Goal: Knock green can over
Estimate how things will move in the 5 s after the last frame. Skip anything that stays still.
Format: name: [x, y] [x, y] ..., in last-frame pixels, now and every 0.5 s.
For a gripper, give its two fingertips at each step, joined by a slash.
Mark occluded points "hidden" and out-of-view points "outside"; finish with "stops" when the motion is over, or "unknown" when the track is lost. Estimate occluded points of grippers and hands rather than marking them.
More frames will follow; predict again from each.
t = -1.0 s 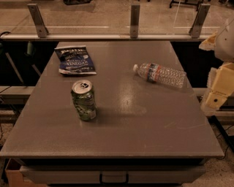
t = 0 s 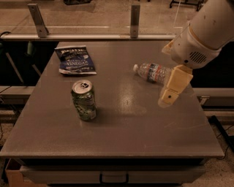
green soda can: [84, 100] [84, 100] [84, 100] [84, 100] [84, 100] [84, 100] [84, 100] [91, 95] [98, 90] [117, 81] [134, 79]
robot gripper: [163, 105]/[163, 51] [157, 105]/[158, 51] [141, 103]/[145, 51] [126, 106]/[127, 57] [114, 117]/[111, 68] [99, 117]/[97, 72] [84, 117]/[83, 76] [88, 107]/[90, 75] [91, 97]/[97, 75] [110, 88]/[116, 66] [128, 87]/[132, 64]

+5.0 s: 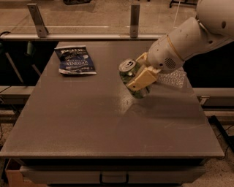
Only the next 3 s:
green soda can: [134, 79] [135, 82] [135, 85] [127, 90] [113, 93] [107, 95] [107, 95]
robot gripper: [128, 87]/[132, 64] [129, 90]/[131, 68] [130, 94]/[131, 72] [126, 100]/[126, 74] [125, 108]/[122, 74] [132, 105]/[130, 61] [148, 97]/[147, 51]

